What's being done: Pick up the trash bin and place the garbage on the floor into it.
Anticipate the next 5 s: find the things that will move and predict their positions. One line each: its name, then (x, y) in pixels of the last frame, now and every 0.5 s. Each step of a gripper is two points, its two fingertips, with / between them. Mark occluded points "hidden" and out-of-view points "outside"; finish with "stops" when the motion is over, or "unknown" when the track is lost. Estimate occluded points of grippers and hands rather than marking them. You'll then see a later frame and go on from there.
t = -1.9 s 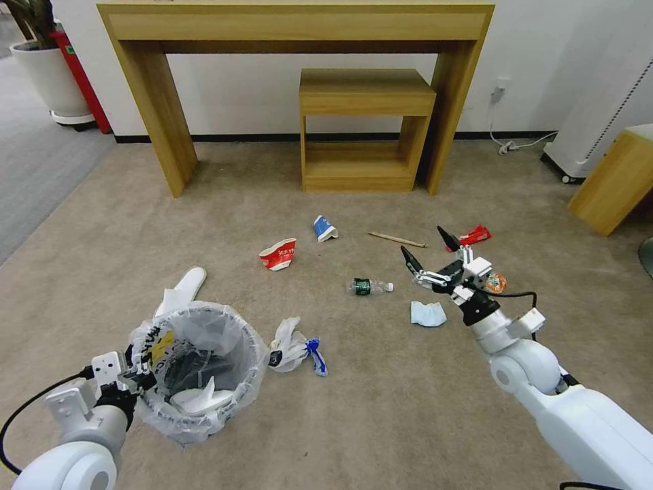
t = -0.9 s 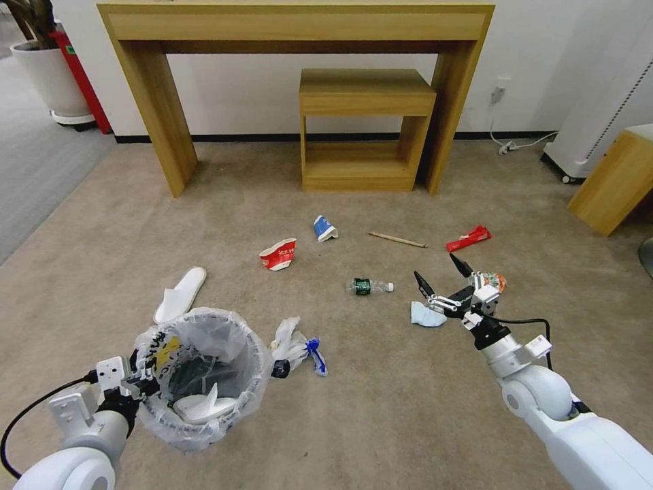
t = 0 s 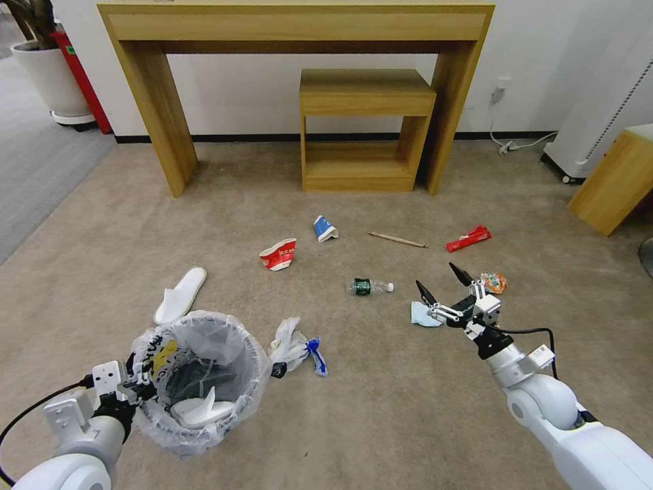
white plastic bag with blue tie: (296, 346) (296, 346) (314, 346) (328, 347) (333, 347) (333, 347) (333, 350) (334, 356) stops
white slipper: (180, 296) (181, 296) (205, 287) (224, 281) (231, 280) (231, 280) (231, 282) (231, 286) stops
robot's right gripper: (451, 266)/(418, 284) (450, 268)/(419, 286) (448, 268)/(418, 286) (451, 268)/(421, 286) (463, 266)/(430, 284) (468, 268)/(437, 286) (469, 271)/(442, 286) (466, 274)/(437, 290) (437, 327)/(414, 347) (413, 348)/(391, 364) (394, 366)/(372, 381)

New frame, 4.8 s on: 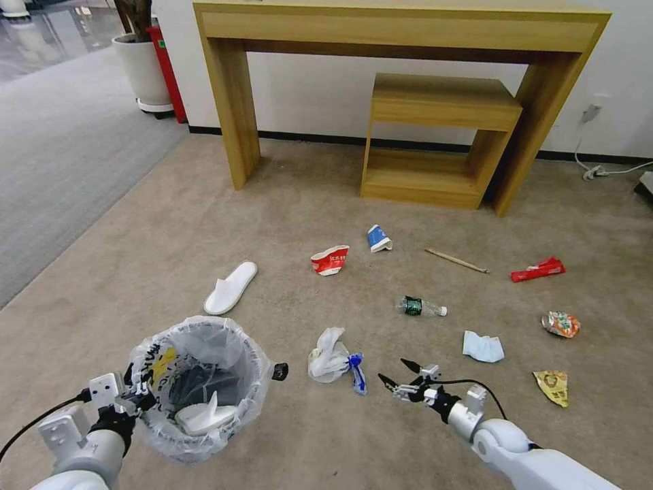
trash bin with plastic liner: (201, 388) (201, 390) (200, 393) (201, 394) (204, 394) (205, 395) (205, 397) (207, 399) (210, 400) (212, 401) (216, 397)
white plastic bag with blue tie: (335, 359) (335, 359) (335, 359) (335, 359) (335, 359) (331, 358) (324, 356) (325, 353) (337, 345) (348, 337) (328, 324)
robot's left gripper: (152, 374)/(152, 374) (151, 377)/(152, 377) (153, 378)/(153, 377) (150, 380)/(151, 380) (155, 379)/(156, 379) (156, 380)/(156, 379) (157, 381)/(158, 381) (158, 382)/(159, 382) (157, 385)/(158, 385) (163, 385)/(164, 385) (167, 385)/(168, 384)
robot's right gripper: (402, 361)/(380, 376) (380, 367)/(359, 384) (353, 360)/(331, 376) (346, 354)/(324, 371) (357, 360)/(335, 376) (351, 362)/(330, 378) (343, 357)/(322, 375) (337, 363)/(327, 372) (331, 360)/(330, 360) (369, 345)/(369, 345) (356, 308)/(356, 308)

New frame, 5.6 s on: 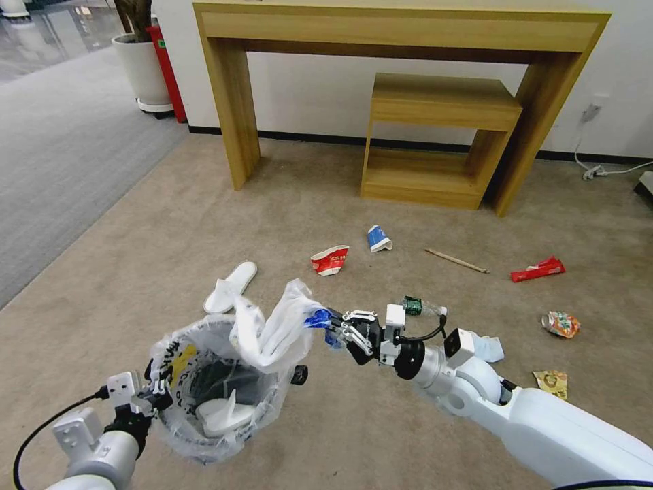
white plastic bag with blue tie: (280, 327) (250, 337) (225, 365) (224, 367) (224, 370) (224, 386) (222, 394) (220, 397) stops
robot's left gripper: (171, 370)/(172, 370) (173, 363)/(174, 363) (164, 365)/(165, 365) (166, 371)/(167, 370) (165, 376)/(166, 375) (169, 378)/(170, 378) (170, 382)/(171, 382) (167, 380)/(167, 379) stops
robot's right gripper: (309, 311)/(309, 312) (274, 326)/(274, 326) (236, 362)/(235, 363) (237, 356)/(231, 372) (241, 344)/(226, 391) (248, 321)/(228, 372) (318, 244)/(287, 268) (400, 236)/(366, 251) (431, 247)/(397, 261) (435, 252)/(401, 267) (435, 251)/(400, 267)

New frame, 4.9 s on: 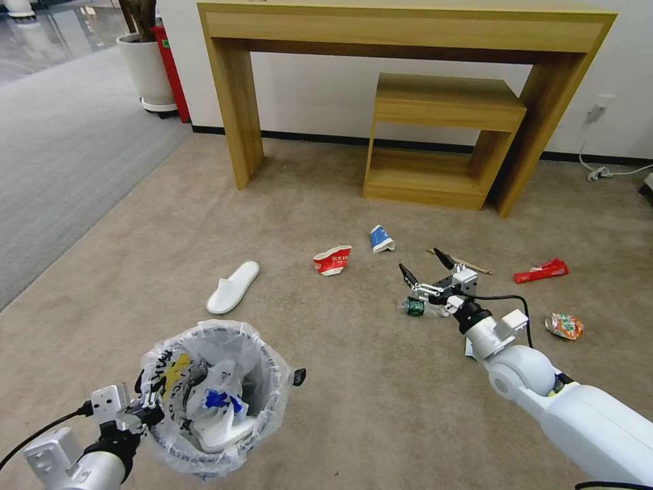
trash bin with plastic liner: (216, 397) (215, 396) (211, 395) (211, 395) (211, 396) (211, 396) (210, 395) (210, 396) (208, 395) (206, 393) (201, 394)
white slipper: (233, 288) (237, 287) (245, 285) (263, 282) (282, 279) (300, 277) (300, 278) (300, 292) (300, 306) (300, 321) (299, 321)
robot's left gripper: (165, 382)/(165, 381) (164, 381)/(165, 380) (160, 380)/(161, 380) (159, 380)/(160, 380) (159, 379)/(160, 379) (159, 381)/(160, 380) (159, 380)/(160, 380) (159, 380)/(159, 379) (159, 379)/(160, 379) (154, 378)/(154, 377) (148, 380)/(148, 379)

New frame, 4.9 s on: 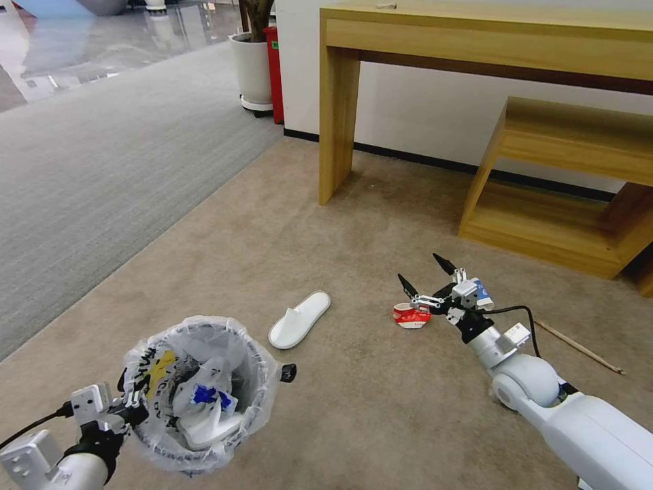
white slipper: (299, 321) (300, 321) (316, 320) (330, 318) (330, 323) (330, 331) stops
robot's right gripper: (435, 256)/(400, 277) (438, 256)/(403, 277) (437, 256)/(402, 278) (437, 257)/(402, 278) (438, 258)/(402, 280) (437, 258)/(402, 280) (428, 262)/(394, 282) (438, 272)/(403, 288) (409, 289)/(375, 300) (383, 322)/(348, 326) (359, 338)/(325, 342)

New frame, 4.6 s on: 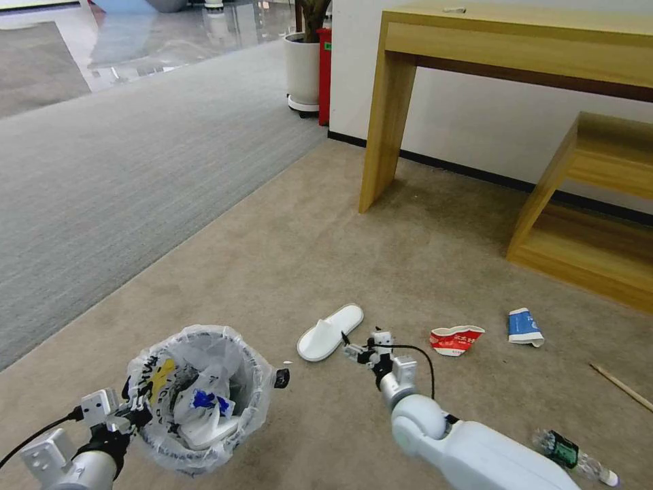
trash bin with plastic liner: (201, 399) (203, 400) (205, 400) (207, 400) (208, 400) (211, 399) (215, 398) stops
white plastic bag with blue tie: (204, 400) (207, 401) (209, 401) (211, 402) (212, 402) (215, 401) (218, 400) stops
robot's left gripper: (151, 386)/(152, 386) (152, 389)/(153, 388) (156, 388)/(157, 388) (158, 389)/(159, 389) (159, 389)/(160, 389) (161, 388)/(162, 388) (166, 387)/(166, 386) stops
robot's right gripper: (379, 327)/(344, 332) (355, 338)/(321, 343) (341, 327)/(307, 332) (339, 335)/(307, 339) (338, 340)/(306, 344) (337, 338)/(305, 342) (344, 337)/(313, 342) (348, 336)/(317, 340) (339, 339)/(307, 343) (334, 335)/(303, 339) (342, 334)/(311, 338)

